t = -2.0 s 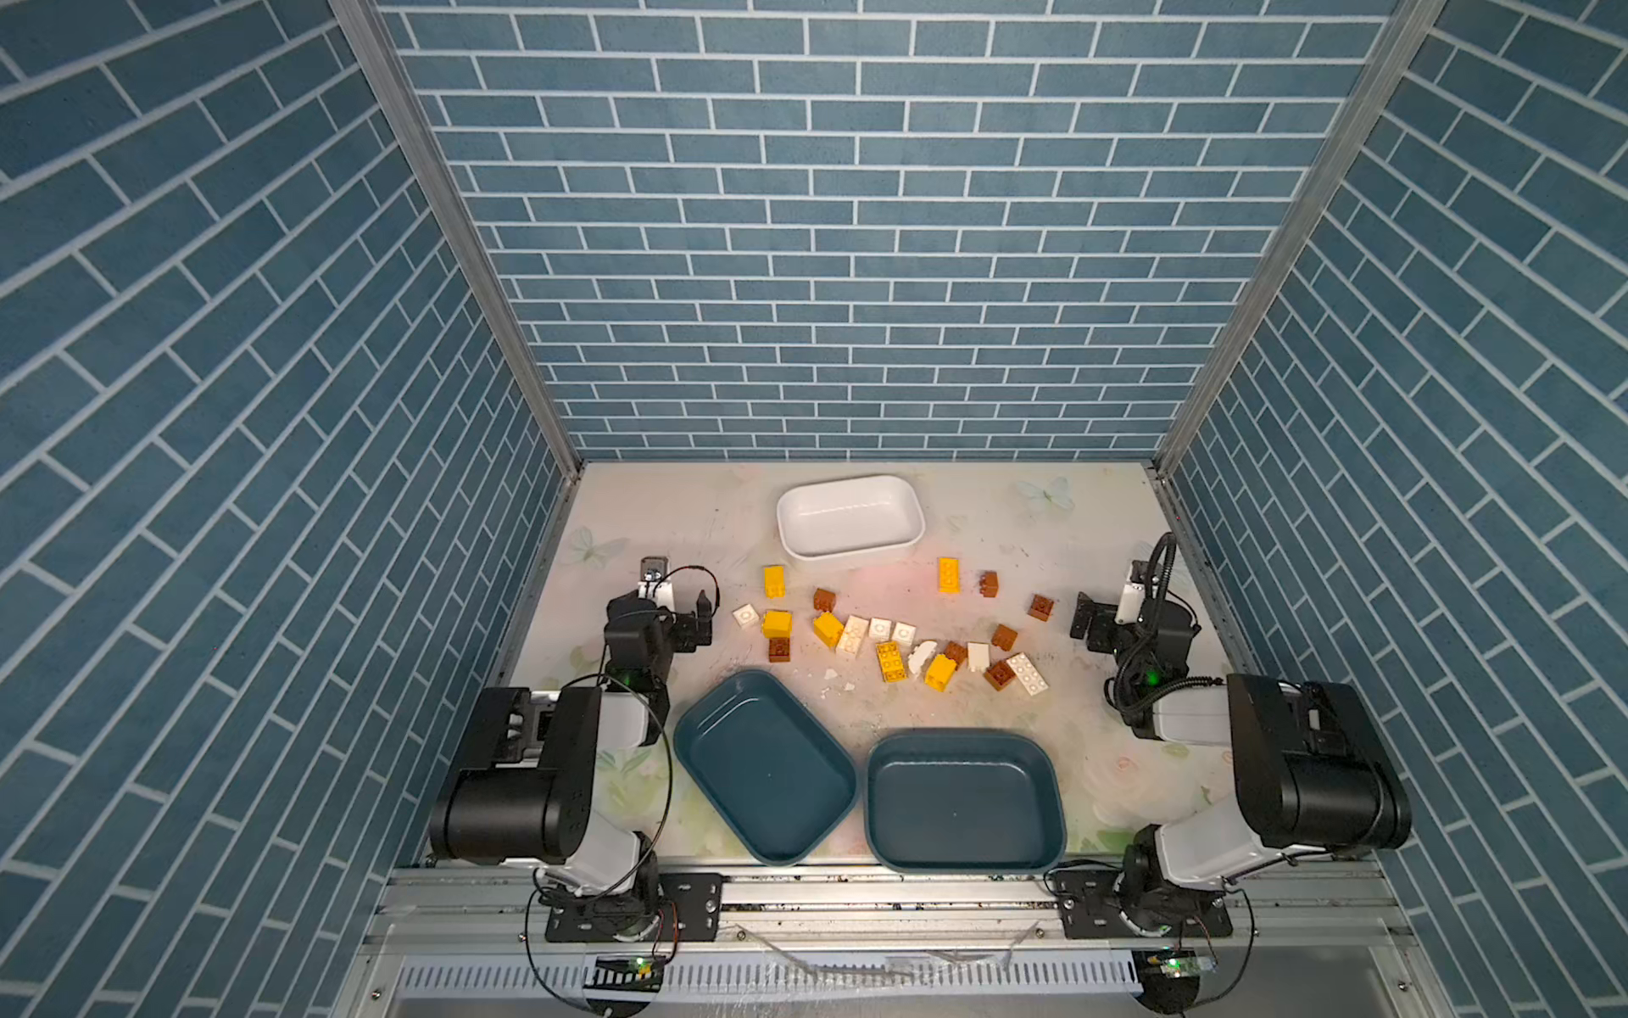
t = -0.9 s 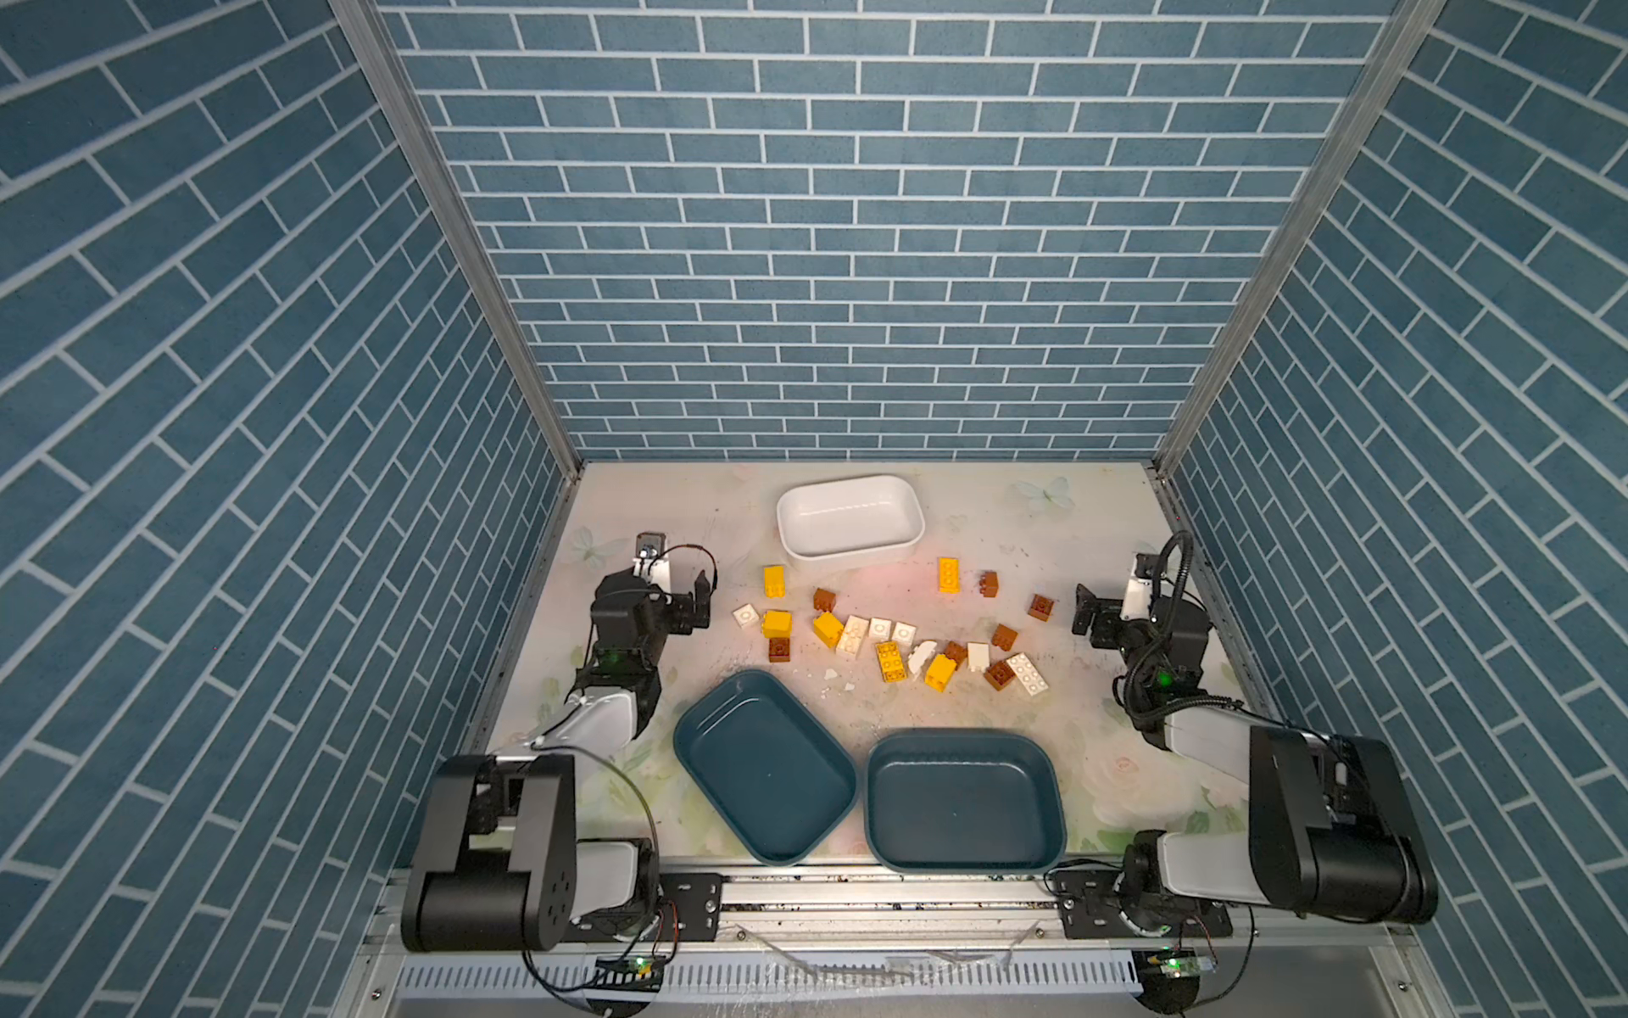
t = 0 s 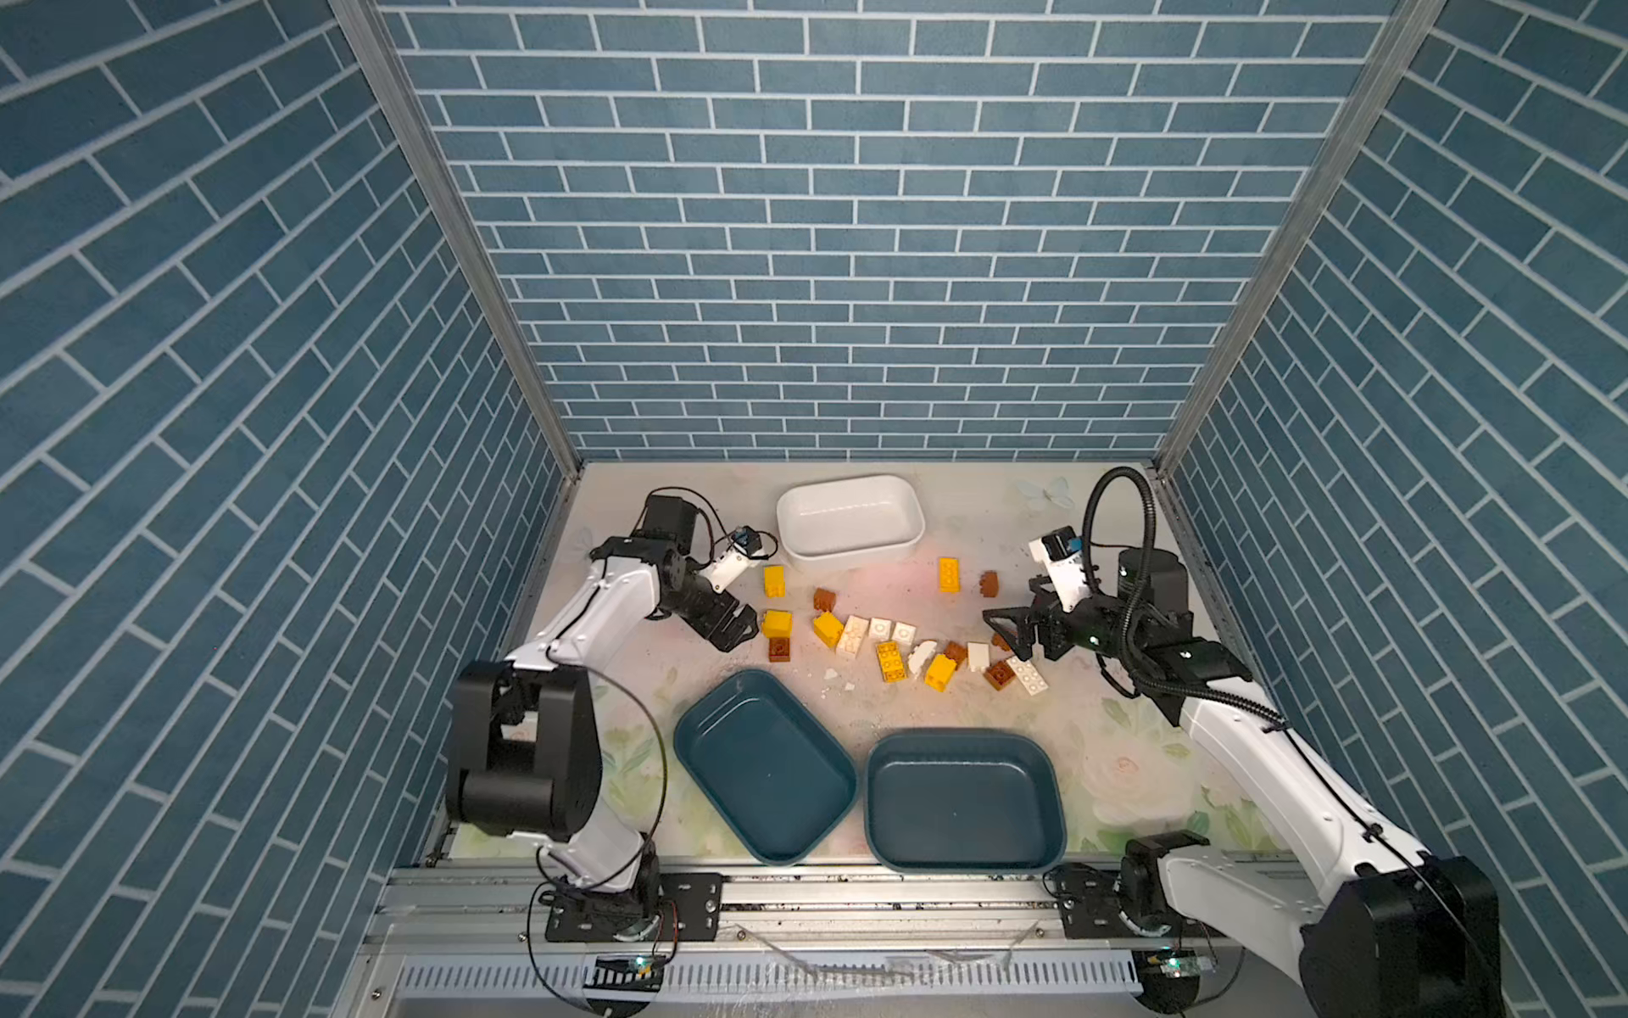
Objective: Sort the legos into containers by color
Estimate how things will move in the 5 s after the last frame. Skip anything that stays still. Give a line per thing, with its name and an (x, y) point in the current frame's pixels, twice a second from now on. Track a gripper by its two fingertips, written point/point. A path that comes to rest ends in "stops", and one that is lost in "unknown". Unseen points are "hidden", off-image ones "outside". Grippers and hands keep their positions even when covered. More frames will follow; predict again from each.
yellow lego brick: (773, 580) (773, 580) (773, 580) (773, 580) (773, 580) (773, 580) hidden (773, 580) (771, 585) (771, 534) (804, 514)
robot's left gripper: (715, 598)/(755, 633) (723, 607)/(749, 636) (740, 602)/(753, 619) (732, 609)/(743, 621) (745, 669)/(765, 676) (724, 709)/(764, 712) (759, 603)/(797, 601) (758, 573)/(787, 571) (765, 578)/(784, 577) (767, 525)/(786, 525) (796, 502)/(815, 503)

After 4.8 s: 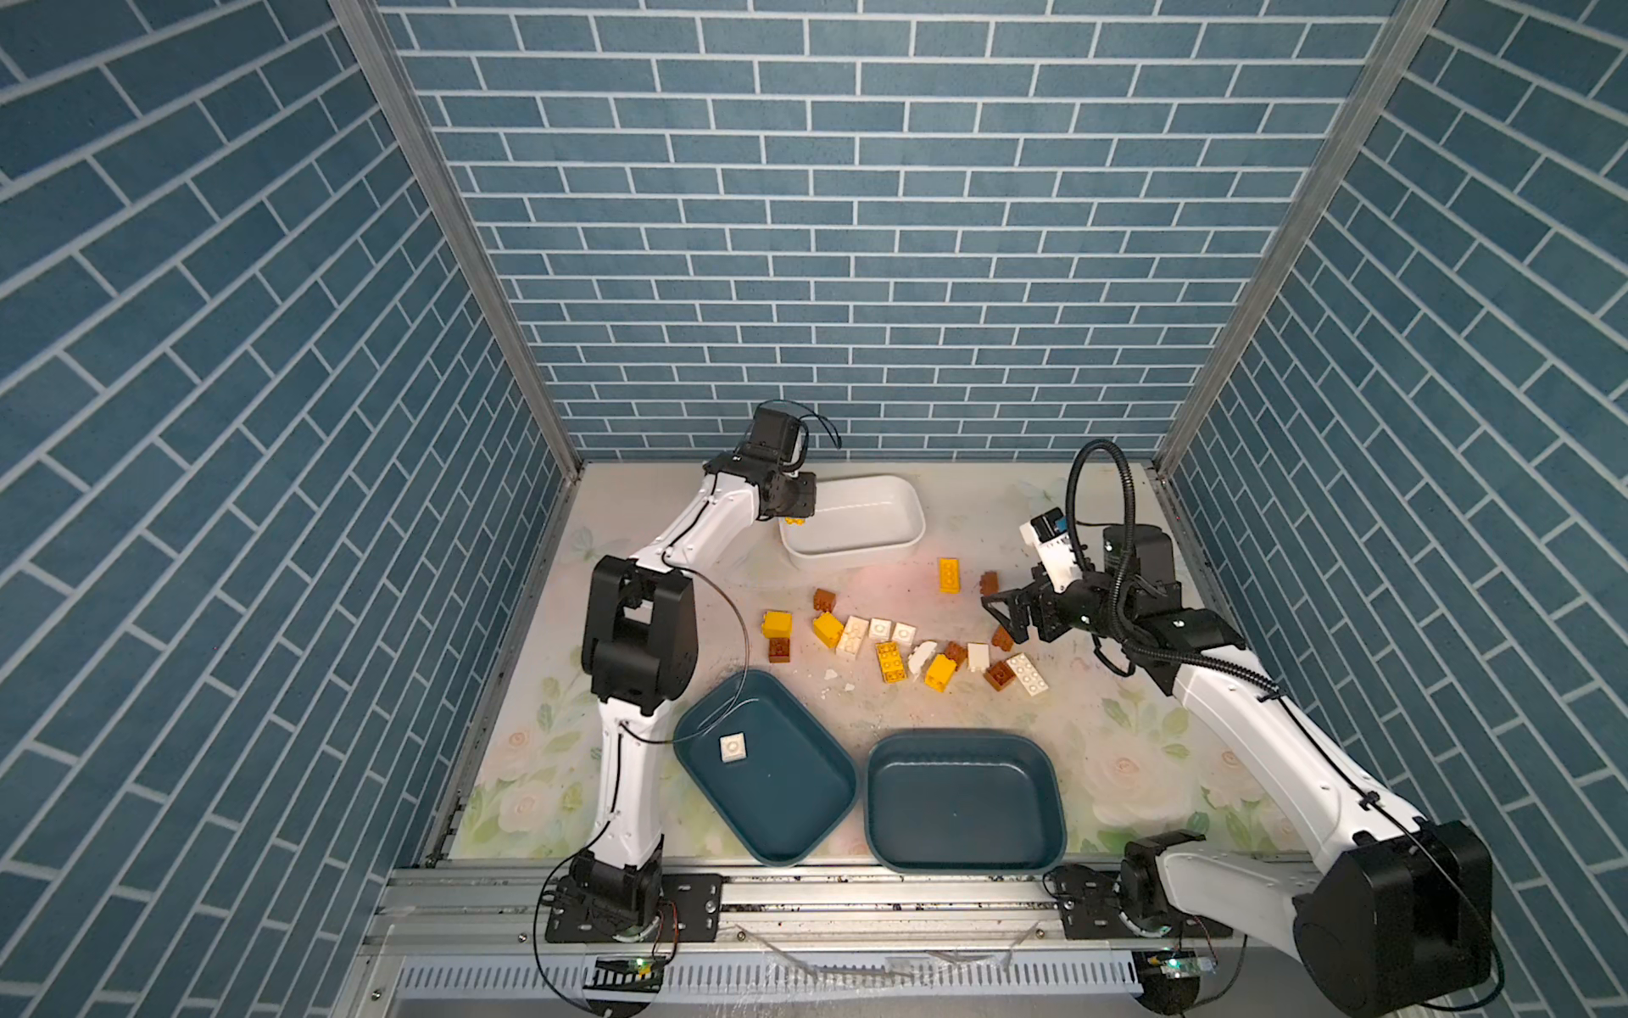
rounded yellow lego brick: (776, 621) (776, 621) (776, 621) (776, 621) (779, 623) (786, 617) (793, 570) (801, 531) hidden hidden hidden
robot's left gripper: (787, 498)/(806, 499) (788, 504)/(821, 506) (754, 594)/(794, 585) (755, 632)/(783, 599) (762, 633)/(779, 607) (771, 628)/(784, 609) (772, 576)/(786, 562) (794, 509)/(811, 502) (771, 531)/(812, 522) (759, 614)/(803, 607) (764, 650)/(796, 648)
robot's right gripper: (983, 601)/(1030, 574) (987, 598)/(1036, 572) (981, 607)/(1025, 580) (973, 612)/(1013, 587) (974, 620)/(1015, 594) (975, 627)/(1016, 601) (976, 621)/(1018, 595) (979, 607)/(1021, 582) (982, 606)/(1025, 582) (979, 613)/(1021, 590) (981, 631)/(1020, 608)

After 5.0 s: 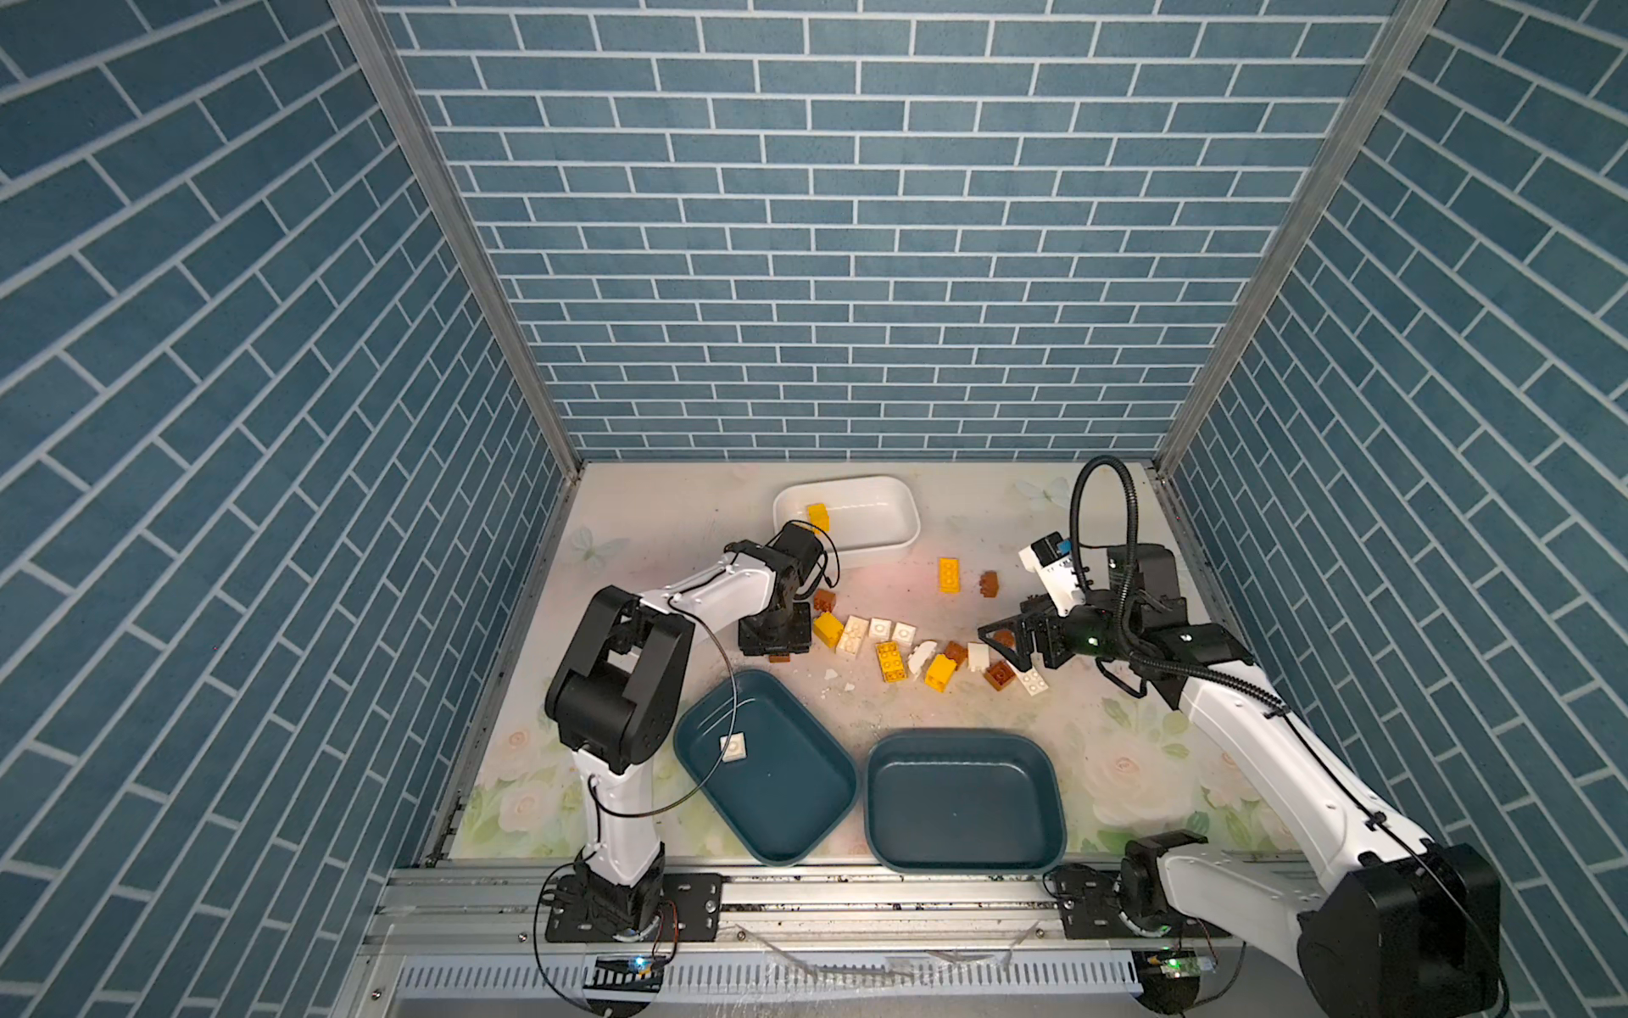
brown lego brick: (778, 649) hidden hidden hidden hidden (906, 774) stops
robot's left gripper: (764, 651)/(795, 650) (774, 633)/(794, 632) (812, 541)/(832, 540) (869, 594)/(889, 598) (903, 714)/(921, 728) (902, 737)/(934, 766) (835, 614)/(874, 630) (805, 595)/(841, 581) (806, 593)/(832, 573) (815, 602)/(835, 585) (820, 604)/(831, 596)
robot's right gripper: (981, 632)/(1021, 609) (985, 634)/(1026, 611) (987, 631)/(1029, 608) (998, 625)/(1041, 605) (1003, 615)/(1048, 599) (1005, 632)/(1050, 616) (1004, 618)/(1048, 602) (999, 604)/(1043, 589) stops

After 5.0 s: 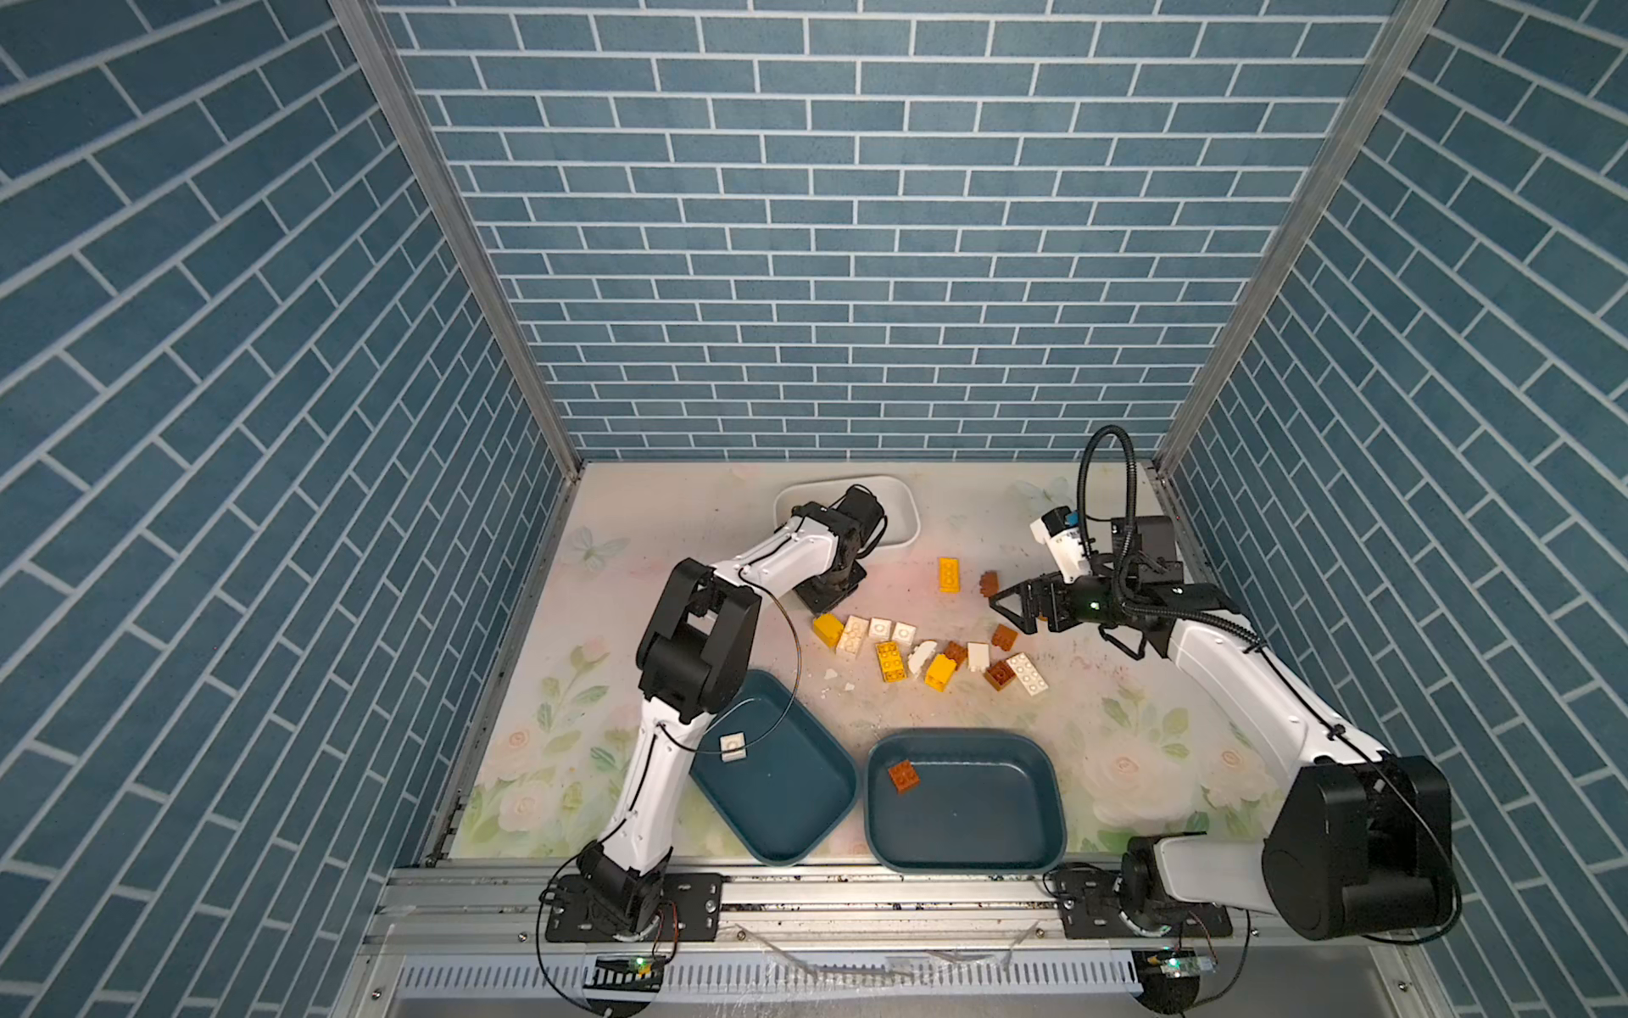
brown lego brick: hidden hidden (916, 725) (922, 776) (942, 844) stops
yellow lego brick: (827, 629) (827, 629) hidden (827, 629) hidden hidden (827, 629) (828, 629) (828, 618) (827, 566) (827, 522)
robot's left gripper: (821, 604)/(831, 596) (831, 566)/(846, 561) (906, 668)/(922, 674) (907, 761)/(923, 771) (882, 693)/(925, 714) (817, 616)/(862, 602) (802, 635)/(835, 613) (814, 631)/(835, 618) (815, 628)/(832, 619) (817, 540)/(838, 537) (822, 514)/(841, 514)

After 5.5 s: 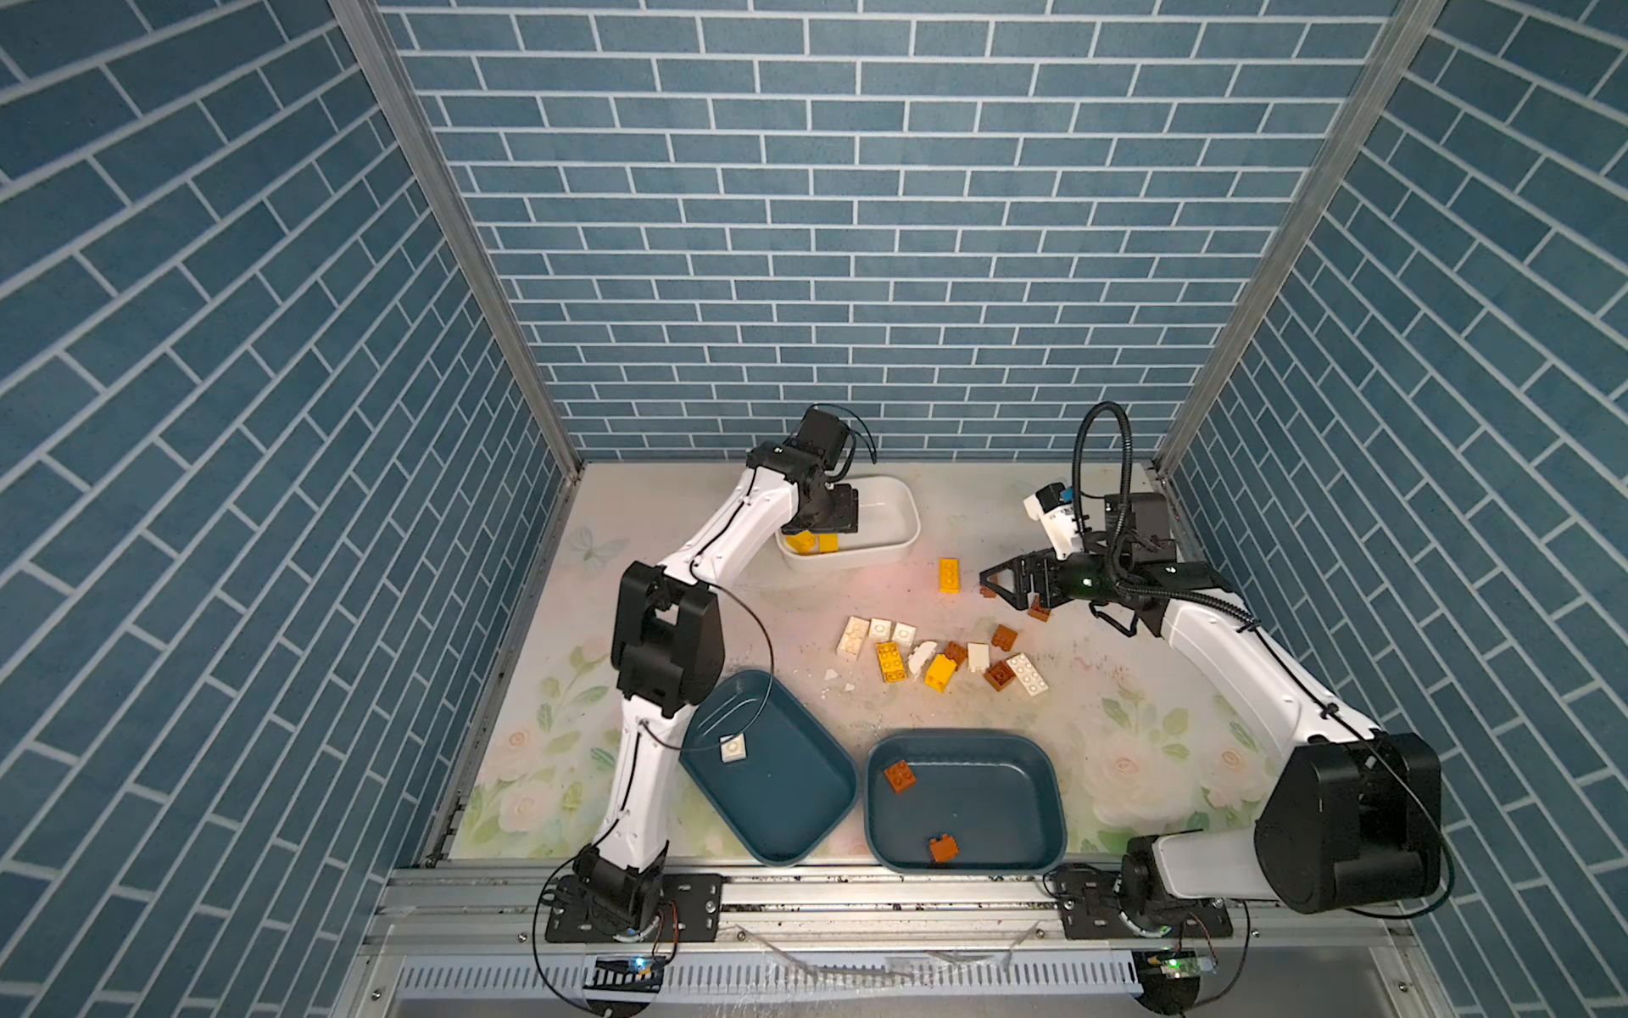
long white lego brick: (852, 636) hidden hidden (852, 636) (800, 679) (755, 713) stops
robot's left gripper: (810, 524)/(851, 523) (831, 621)/(875, 629) (831, 640)/(866, 652) (840, 636)/(858, 643) (811, 632)/(833, 637) (747, 715)/(769, 721) (731, 697)/(772, 713) (810, 632)/(853, 643) (854, 614)/(890, 620) stops
robot's right gripper: (982, 576)/(1022, 565) (981, 577)/(1021, 566) (982, 596)/(1022, 585) (985, 600)/(1025, 589) (980, 601)/(1018, 589) (960, 611)/(994, 595) (961, 614)/(997, 598) (966, 610)/(1004, 593) stops

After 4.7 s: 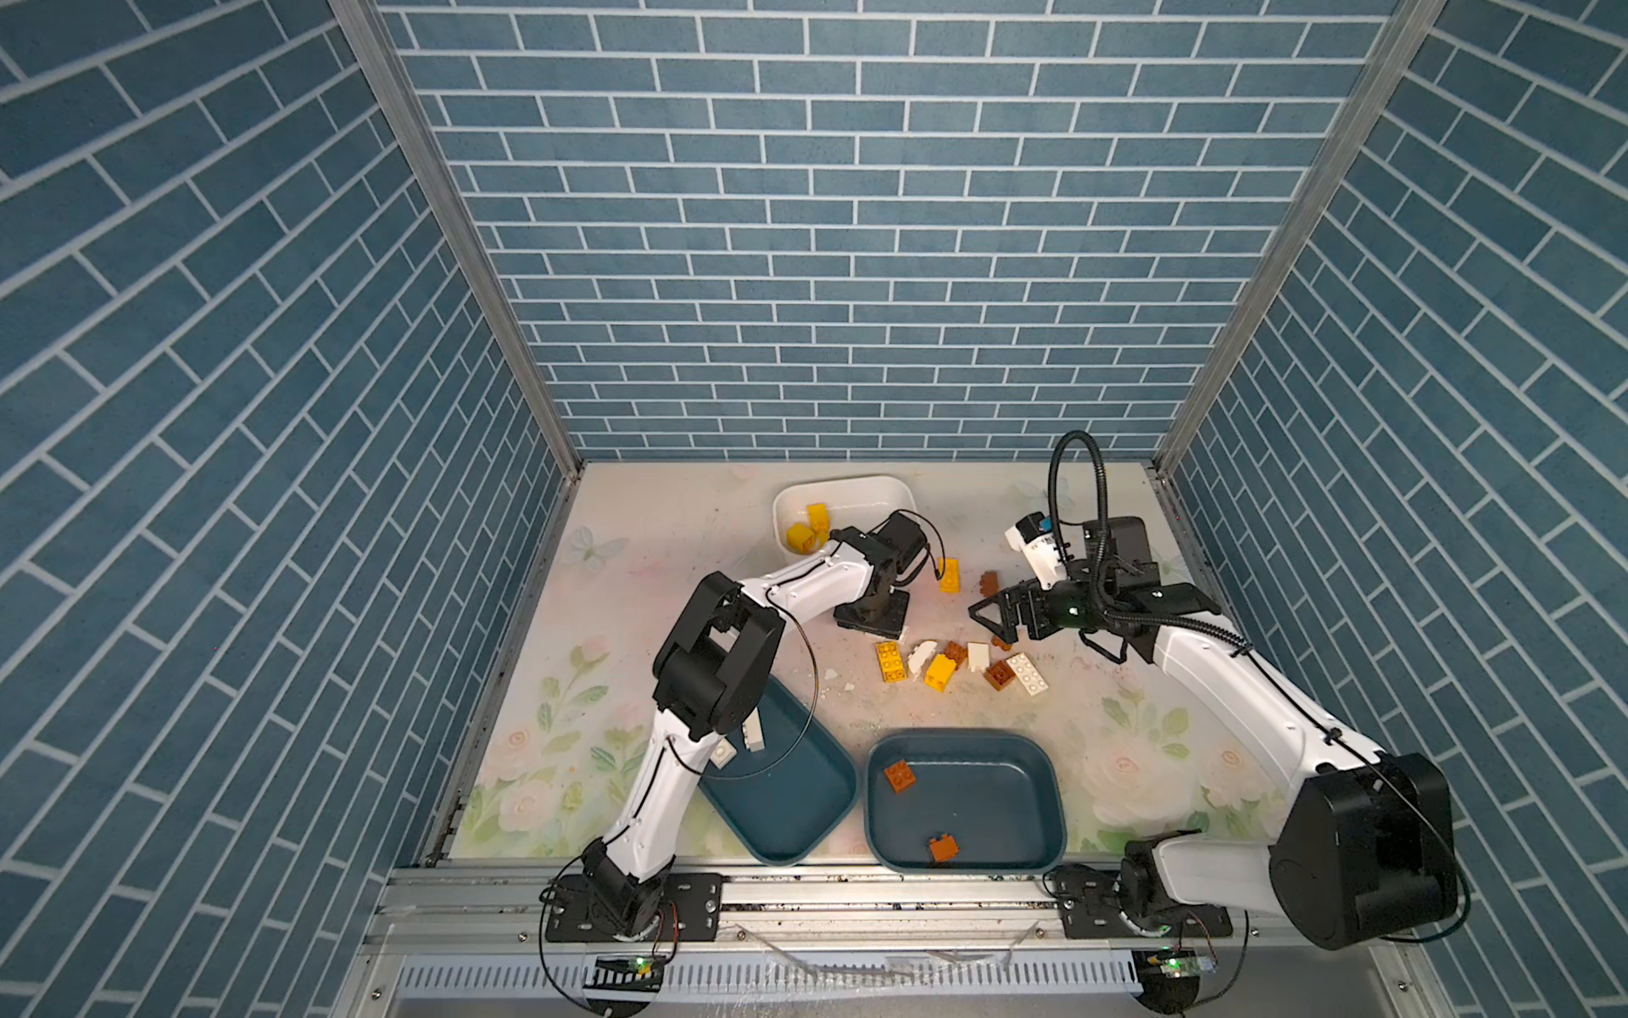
small white lego brick: hidden hidden hidden (860, 626) hidden hidden hidden (778, 725) stops
robot's left gripper: (861, 624)/(891, 631) (856, 620)/(888, 628) (852, 624)/(880, 632) (835, 615)/(863, 624) (843, 622)/(873, 632) (844, 627)/(862, 634) (789, 666)/(810, 670) (759, 713)/(794, 714) (831, 621)/(870, 624) (874, 619)/(909, 627) (882, 628)/(908, 637)

